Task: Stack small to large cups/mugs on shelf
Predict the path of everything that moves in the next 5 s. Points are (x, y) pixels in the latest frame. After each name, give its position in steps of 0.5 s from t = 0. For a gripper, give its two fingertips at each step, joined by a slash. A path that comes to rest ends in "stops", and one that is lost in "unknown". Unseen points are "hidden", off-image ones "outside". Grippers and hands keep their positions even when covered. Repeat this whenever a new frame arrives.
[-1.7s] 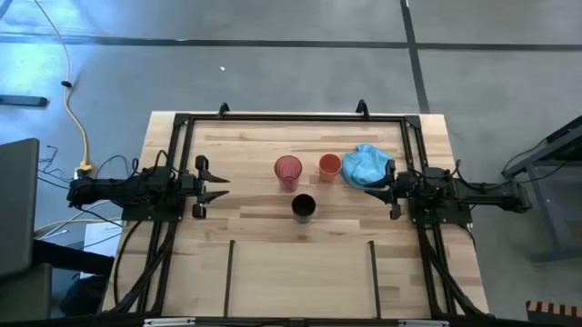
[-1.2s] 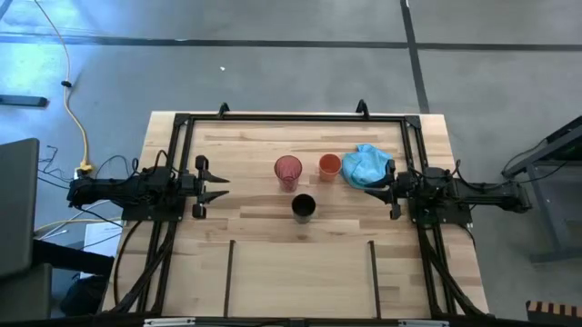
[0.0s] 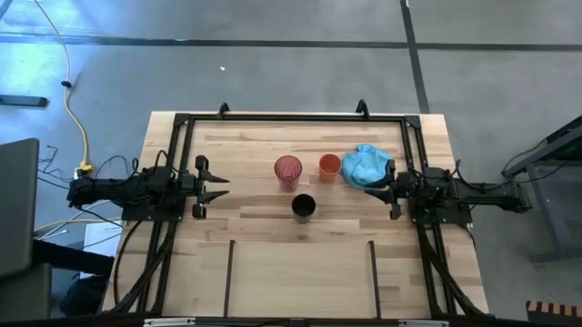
robot's left gripper: (229, 183)/(229, 191) (229, 180)/(229, 188) (229, 180)/(229, 188) (227, 170)/(229, 179) (225, 177)/(223, 184) (222, 176)/(218, 181) (217, 169)/(212, 173) (221, 175)/(216, 179) (223, 177)/(220, 181) stops
robot's right gripper: (364, 190)/(364, 187) (364, 190)/(364, 186) (364, 190)/(364, 186) (367, 186)/(366, 184) (367, 180)/(366, 179) (372, 173)/(371, 171) (393, 154)/(392, 151) (366, 147)/(368, 144) (346, 154)/(348, 152) (334, 156)/(338, 153) (333, 157)/(337, 152)

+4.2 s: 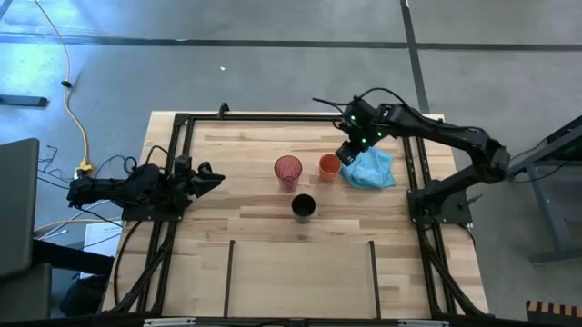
small orange cup: (329, 167) (329, 167) (329, 167) (329, 167) (329, 167) (330, 167) (332, 167) (340, 160) (346, 168) (348, 199) (349, 234)
robot's right gripper: (340, 154)/(342, 151) (333, 156)/(338, 152) (332, 158)/(336, 154) (333, 158)/(337, 154) (332, 160)/(336, 156) (332, 158)/(335, 156) (336, 156)/(336, 156) (344, 147)/(344, 147) (354, 156)/(354, 156) (356, 193)/(356, 193) (361, 228)/(361, 228)

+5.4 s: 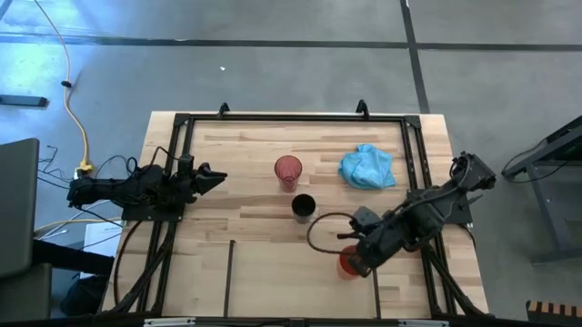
small orange cup: (350, 263) (351, 268) (350, 271) (350, 273) stops
robot's left gripper: (227, 175)/(225, 178) (227, 175)/(225, 178) (227, 175)/(225, 178) (228, 176)/(226, 180) (228, 176)/(226, 180) (228, 176)/(226, 180) (228, 176)/(226, 180) (228, 176)/(227, 179) (228, 176)/(226, 179) (233, 186)/(230, 192) (266, 195)/(269, 201)
robot's right gripper: (362, 251)/(362, 251) (363, 257)/(363, 257) (362, 260)/(362, 260) (361, 262)/(361, 262) (360, 266)/(362, 262) (357, 265)/(360, 261) (353, 264)/(356, 260) (352, 247)/(354, 243) (336, 195)/(337, 190) (335, 154)/(338, 149) (353, 129)/(357, 125)

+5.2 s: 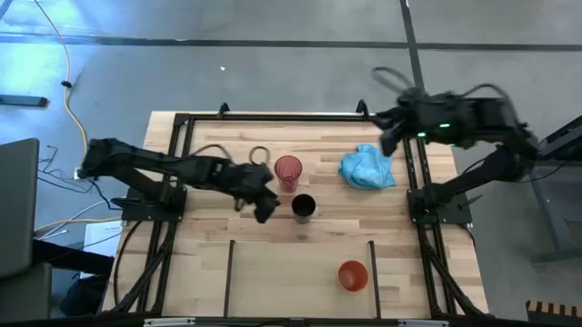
robot's left gripper: (279, 197)/(282, 203) (292, 195)/(297, 201) (294, 197)/(299, 203) (292, 197)/(298, 202) (290, 199)/(296, 204) (291, 198)/(297, 203) (293, 202)/(299, 207) (295, 203)/(299, 207) (297, 205)/(297, 205) (296, 200)/(296, 200) (292, 191)/(292, 191)
robot's right gripper: (371, 120)/(374, 117) (402, 119)/(404, 115) (402, 125)/(404, 120) (400, 135)/(402, 130) stops

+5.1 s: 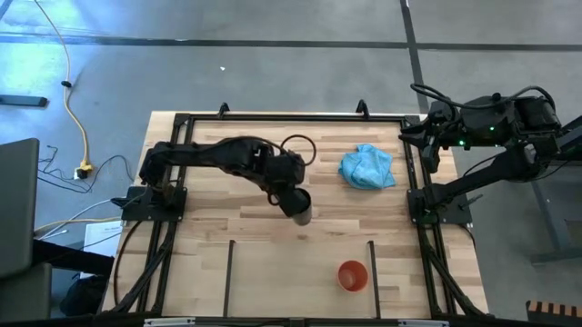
dark metal cup: (299, 206) (298, 219) (298, 233) (296, 241) (295, 255) (297, 264) stops
robot's left gripper: (291, 191)/(291, 191) (288, 205)/(288, 205) (288, 217)/(288, 217) (285, 224)/(285, 224) (287, 241)/(287, 241) (292, 245)/(292, 245) stops
robot's right gripper: (398, 137)/(400, 132) (398, 137)/(400, 132) (398, 134)/(400, 130) (393, 136)/(395, 131) (389, 138)/(391, 133) (385, 141)/(387, 136) stops

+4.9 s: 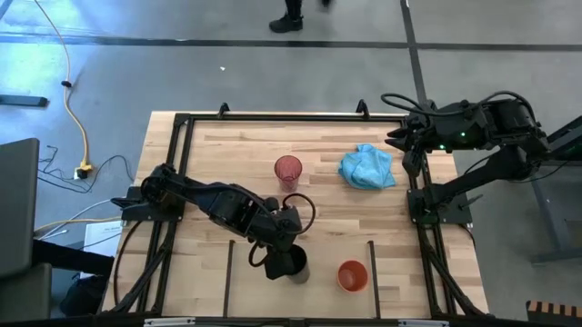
robot's left gripper: (290, 246)/(290, 246) (291, 251)/(291, 251) (292, 253)/(292, 253) (294, 252)/(295, 258) (291, 256)/(293, 265) (289, 262)/(290, 270) (287, 265)/(288, 273) (286, 267)/(287, 275) (281, 259)/(282, 267) (274, 178)/(278, 186) (284, 141)/(286, 148)

